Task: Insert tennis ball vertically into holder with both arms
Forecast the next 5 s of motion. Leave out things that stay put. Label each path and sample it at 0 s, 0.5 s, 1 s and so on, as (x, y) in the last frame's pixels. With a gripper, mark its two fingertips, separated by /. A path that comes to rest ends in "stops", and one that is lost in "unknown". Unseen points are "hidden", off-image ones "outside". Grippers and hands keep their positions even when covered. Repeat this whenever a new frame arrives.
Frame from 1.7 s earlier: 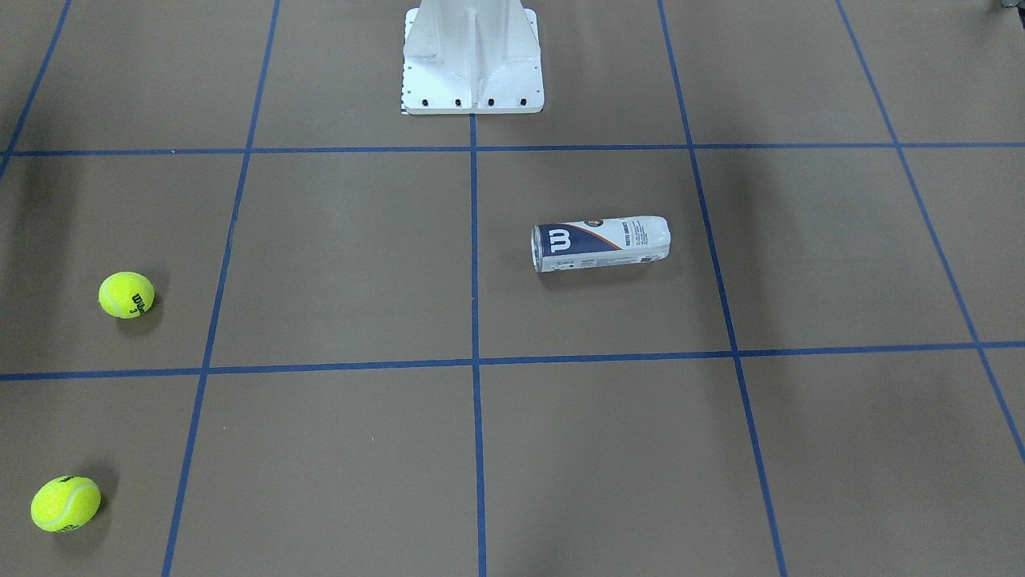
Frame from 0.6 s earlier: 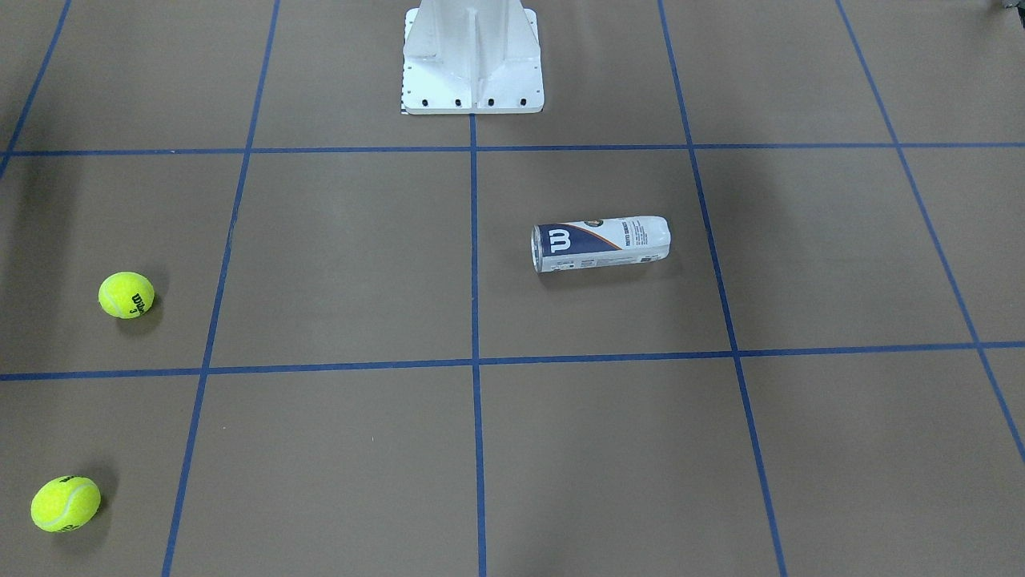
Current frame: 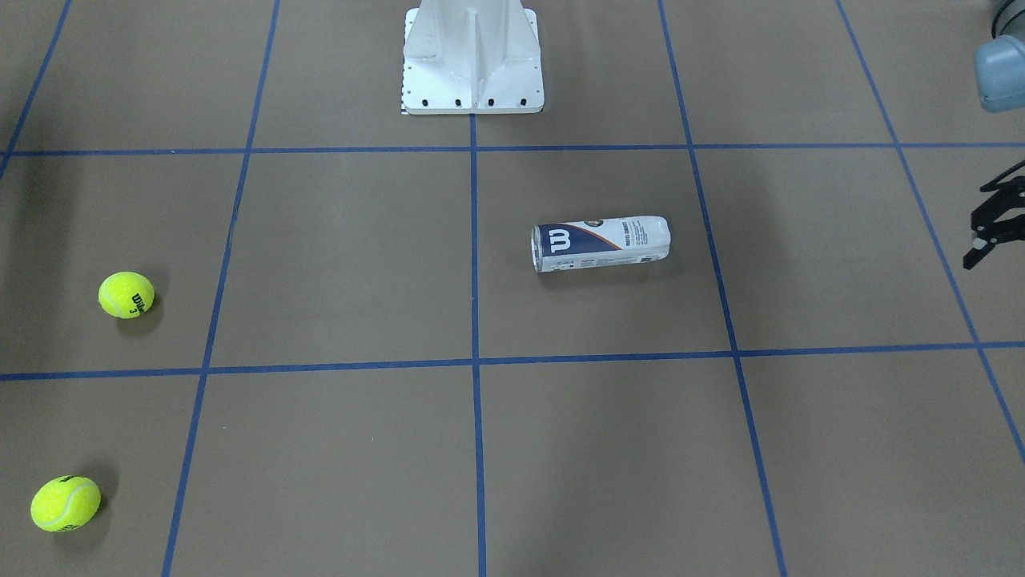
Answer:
robot's left gripper: outside/(967, 267) (888, 331)/(823, 282) (685, 312)/(645, 259) (575, 276)/(551, 223) (546, 270)/(533, 222) (541, 269)/(531, 223) (542, 272)/(533, 227) (542, 272)/(533, 227) (541, 271)/(532, 227) (541, 271)/(531, 227) (550, 274)/(537, 230)

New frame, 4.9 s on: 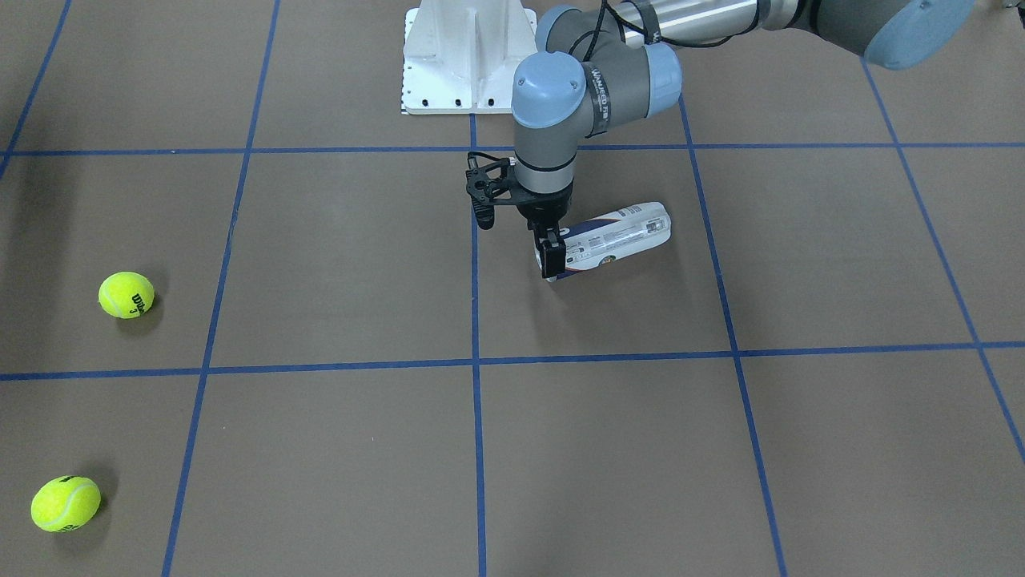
Wilson tennis ball can: (605, 240) (605, 240) (604, 239) (604, 239) (604, 239) (604, 239) (603, 234) (600, 225) (598, 216) (579, 226) (552, 246)
robot's left gripper: (548, 274)/(535, 229) (555, 274)/(540, 231) (556, 274)/(541, 231) (555, 274)/(539, 231) (555, 273)/(537, 230) (553, 275)/(535, 232) (554, 276)/(537, 236) (552, 274)/(537, 238) (545, 252)/(526, 215) (545, 233)/(505, 196) (553, 272)/(500, 232)

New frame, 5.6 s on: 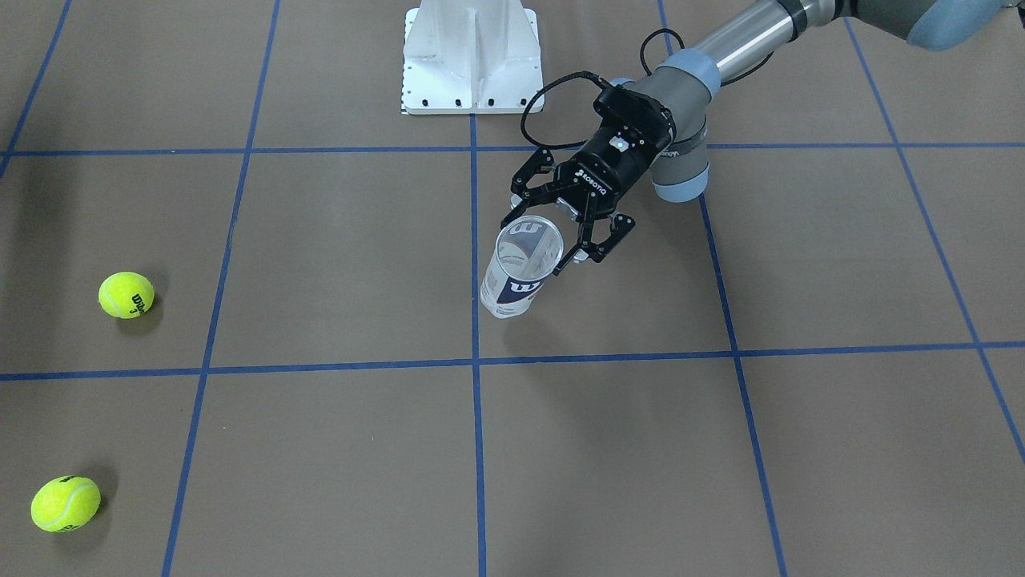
robot's left gripper: (553, 268)/(505, 228) (544, 267)/(500, 229) (544, 271)/(500, 234) (542, 273)/(498, 238) (535, 269)/(492, 234) (532, 266)/(489, 231) (536, 268)/(490, 229) (538, 263)/(486, 220) (540, 221)/(484, 172) (597, 231)/(530, 186) (700, 294)/(633, 250)

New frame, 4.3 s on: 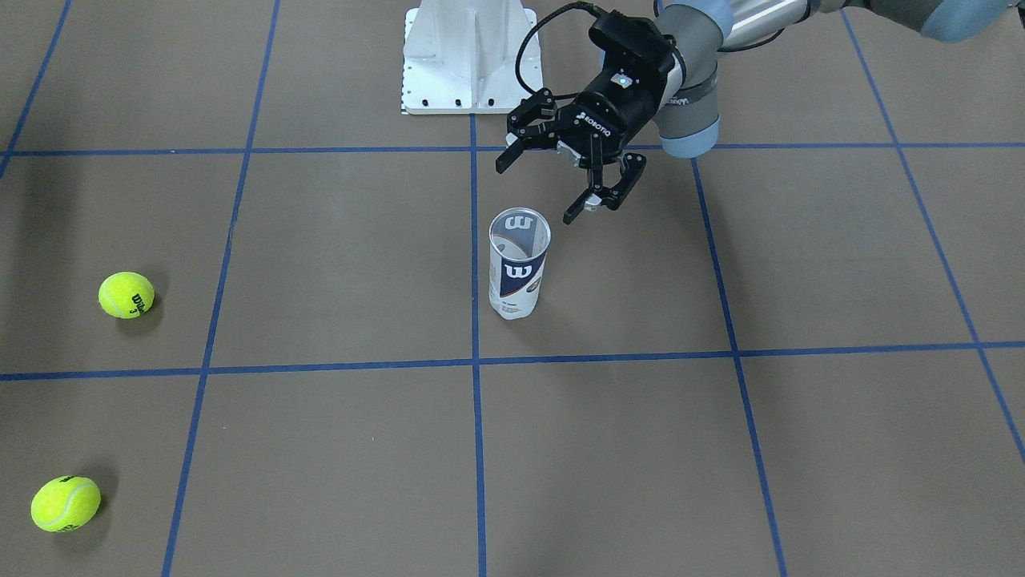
yellow Wilson tennis ball: (126, 295) (126, 295) (126, 295) (126, 295) (126, 295) (126, 295) (126, 295) (126, 295) (130, 300) (135, 306) (141, 310)
robot's left gripper: (566, 216)/(503, 169) (665, 271)/(596, 228) (734, 309)/(671, 266) (745, 312)/(684, 272) (746, 316)/(686, 276) (747, 320)/(687, 280) (747, 320)/(687, 281) (748, 320)/(687, 281) (748, 321)/(688, 282) (744, 321)/(685, 283) (699, 310)/(646, 274)
robot's right gripper: outside outside outside (97, 271)/(32, 281) (147, 286)/(83, 296) (143, 294)/(80, 305) (154, 291)/(92, 302) (159, 288)/(99, 299) (157, 290)/(115, 298) (160, 293)/(116, 304) (168, 309)/(120, 325)

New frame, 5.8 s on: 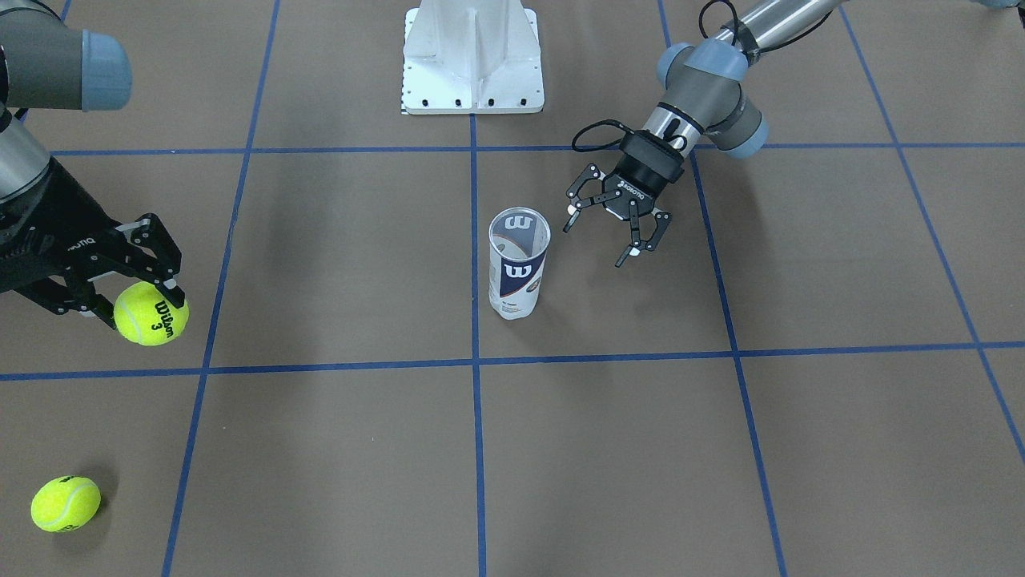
yellow Wilson tennis ball: (151, 313) (164, 313) (178, 314) (189, 313) (195, 312) (201, 310) (206, 309) (230, 304) (254, 298) (305, 280) (370, 256)
robot's left gripper: (612, 265)/(565, 233) (563, 257)/(518, 225) (555, 261)/(511, 229) (546, 268)/(501, 236) (550, 275)/(503, 243) (539, 279)/(492, 247) (541, 292)/(493, 261) (543, 300)/(495, 270) (531, 306)/(483, 275) (527, 306)/(483, 278) (520, 305)/(484, 281)
robot's right gripper: (182, 304)/(128, 324) (198, 308)/(142, 327) (209, 305)/(154, 325) (222, 305)/(167, 324) (229, 304)/(174, 324) (234, 303)/(179, 324) (238, 301)/(183, 322) (252, 296)/(197, 317) (273, 291)/(219, 312) (331, 278)/(277, 300) (405, 240)/(351, 266)

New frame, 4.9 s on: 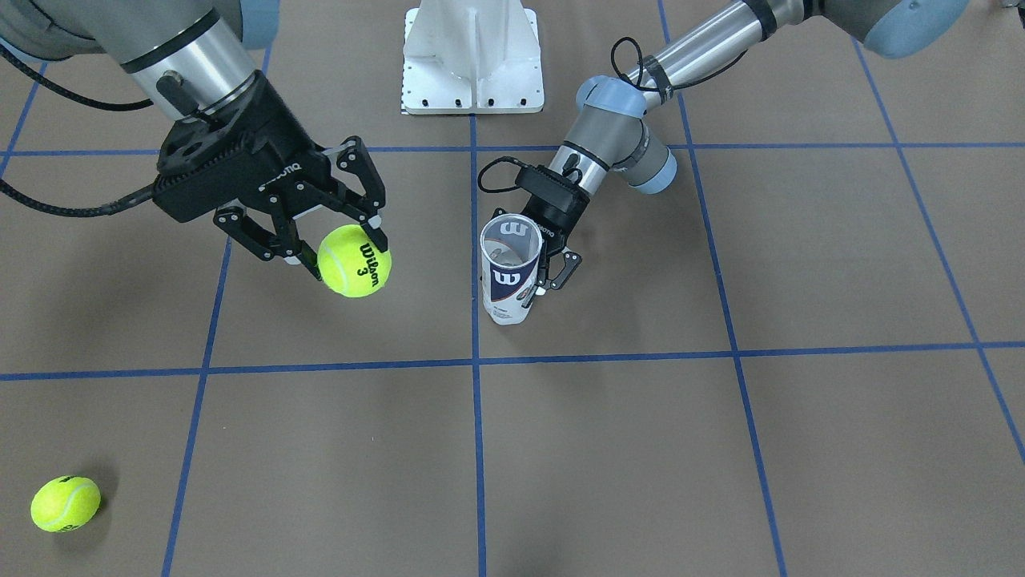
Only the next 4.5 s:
yellow Wilson tennis ball: (354, 261) (425, 238) (496, 215) (500, 223) (504, 231) (508, 241) (506, 261) (505, 281) (505, 297) (505, 297)
robot's right gripper: (384, 252)/(331, 276) (483, 212)/(431, 239) (519, 207)/(471, 231) (535, 215)/(488, 238) (538, 222)/(490, 244) (544, 215)/(476, 246) (545, 212)/(477, 243) (547, 208)/(479, 240) (523, 226)/(460, 254) (399, 303)/(332, 325)

